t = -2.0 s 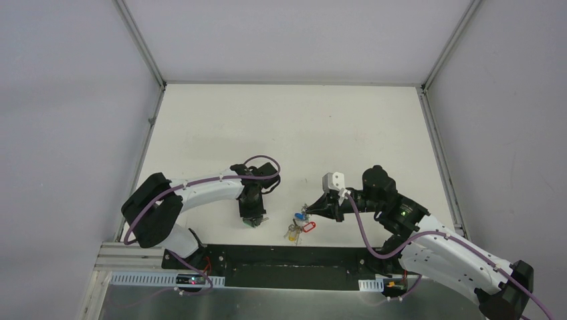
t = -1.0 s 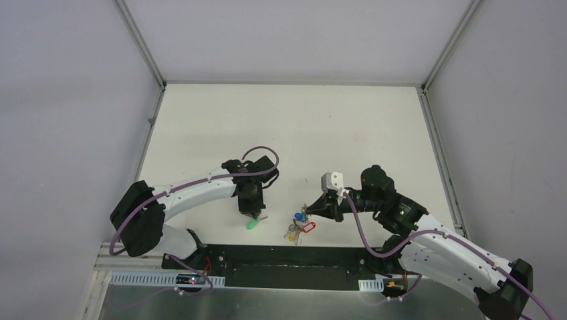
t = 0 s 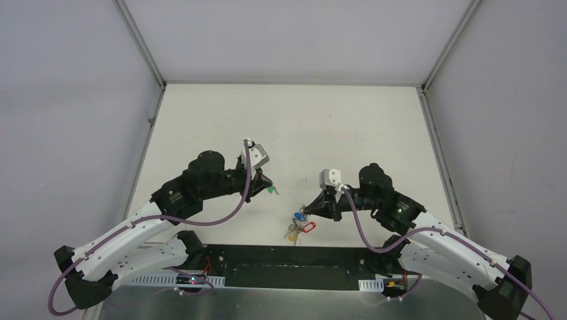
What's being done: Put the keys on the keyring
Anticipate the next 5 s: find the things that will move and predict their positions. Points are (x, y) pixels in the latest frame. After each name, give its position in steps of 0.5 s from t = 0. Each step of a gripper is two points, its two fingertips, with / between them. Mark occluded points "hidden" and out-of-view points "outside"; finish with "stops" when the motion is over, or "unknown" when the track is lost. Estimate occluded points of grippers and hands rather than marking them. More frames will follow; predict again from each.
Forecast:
key with green tag: (272, 189) (291, 209) (294, 210) (299, 215) (301, 217) stops
robot's left gripper: (273, 182)/(273, 182) (296, 202)/(296, 202) (299, 205)/(299, 205) (303, 210)/(303, 210) (305, 214)/(305, 214) (305, 218)/(305, 218) (303, 219)/(303, 219) (302, 220)/(302, 220) (302, 208)/(298, 231) (292, 190)/(297, 221) (296, 199)/(297, 219)

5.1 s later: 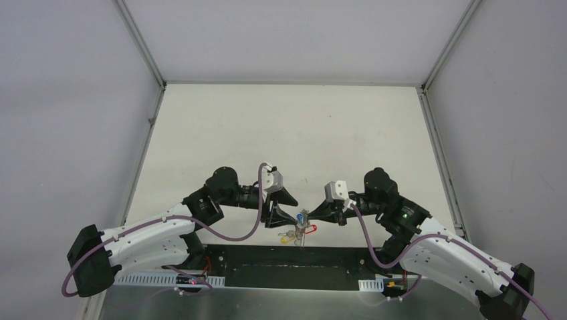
key with green tag: (303, 219) (303, 218) (303, 219) (303, 219) (302, 219) (297, 211) (290, 211) (287, 214) stops
robot's left gripper: (299, 204)/(298, 220) (303, 208)/(303, 217) (306, 213)/(305, 216) (307, 214)/(307, 216) (305, 213)/(305, 213) (300, 200)/(300, 200) (293, 205)/(293, 205) (293, 206)/(293, 206) (292, 207)/(292, 207) (293, 206)/(293, 206) (294, 199)/(295, 210)
robot's right gripper: (307, 217)/(307, 217) (307, 217)/(307, 217) (307, 216)/(307, 216) (306, 216)/(306, 216) (306, 214)/(306, 214) (303, 208)/(306, 190) (295, 199)/(296, 191) (292, 205)/(292, 199) (290, 206)/(290, 205) stops

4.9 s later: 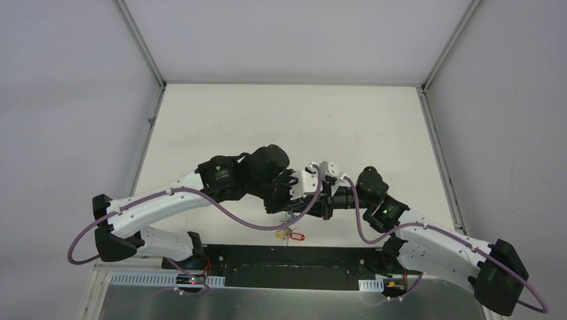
robot's left gripper: (294, 201)/(294, 209) (290, 193)/(291, 204) (291, 203)/(290, 211) (294, 203)/(293, 208) (294, 208)/(294, 208) (290, 199)/(290, 199) (289, 201)/(289, 201) (291, 204)/(291, 204) (290, 201)/(291, 207) (282, 201)/(283, 213) (290, 205)/(290, 205)
robot's right gripper: (292, 208)/(292, 208) (294, 211)/(294, 210) (295, 211)/(295, 211) (295, 211)/(295, 211) (295, 210)/(295, 210) (297, 209)/(299, 195) (294, 205)/(295, 197) (290, 204)/(290, 201) (290, 205)/(290, 205) stops

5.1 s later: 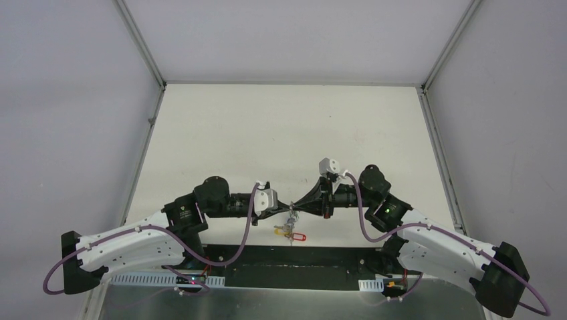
key with green tag: (291, 216) (292, 217) (291, 217) (291, 217) (290, 215) (285, 211) (281, 210) (280, 211) (279, 212) (281, 214) (283, 215)
robot's left gripper: (290, 208)/(290, 208) (287, 211)/(288, 213) (291, 201)/(292, 208) (294, 205)/(294, 208) (293, 207)/(293, 207) (288, 205)/(288, 205) (280, 204)/(280, 204) (280, 203)/(280, 203) (280, 204)/(280, 204) (282, 203)/(282, 203) (282, 197)/(283, 207)
robot's right gripper: (292, 206)/(292, 206) (292, 206)/(292, 206) (292, 206)/(292, 206) (293, 206)/(293, 206) (293, 207)/(293, 204) (295, 206)/(297, 192) (287, 199)/(288, 193) (282, 200)/(282, 196) (281, 202)/(281, 199) stops

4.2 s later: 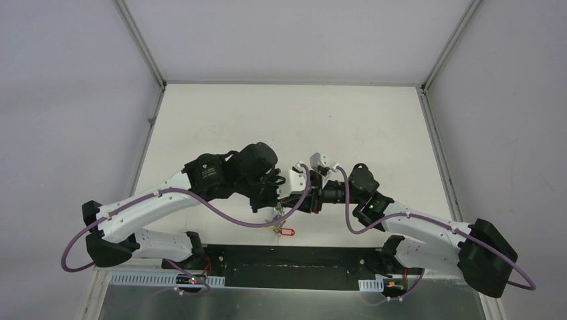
robot's left gripper: (280, 204)/(280, 204) (282, 203)/(282, 203) (277, 193)/(279, 210) (285, 196)/(287, 208) (290, 206)/(290, 212) (289, 208)/(289, 208) (286, 200)/(286, 200) (277, 200)/(277, 200) (280, 205)/(280, 205) (280, 205)/(280, 205) (280, 200)/(281, 207)
robot's right gripper: (281, 203)/(281, 200) (280, 203)/(280, 203) (283, 205)/(283, 205) (288, 208)/(288, 208) (289, 208)/(289, 208) (289, 208)/(289, 208) (290, 209)/(291, 193) (285, 204)/(286, 198) (279, 203)/(279, 201) stops

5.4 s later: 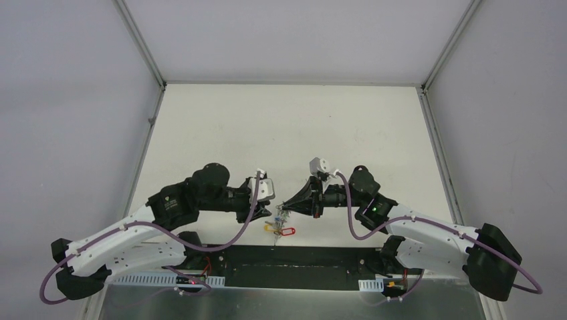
robot's left gripper: (272, 204)/(273, 212) (280, 205)/(281, 208) (281, 207)/(281, 208) (280, 212)/(280, 213) (276, 205)/(276, 212) (279, 206)/(280, 210) (280, 206)/(280, 207) (281, 209)/(281, 209) (280, 205)/(281, 213) (279, 187)/(284, 204) (286, 198)/(286, 209)

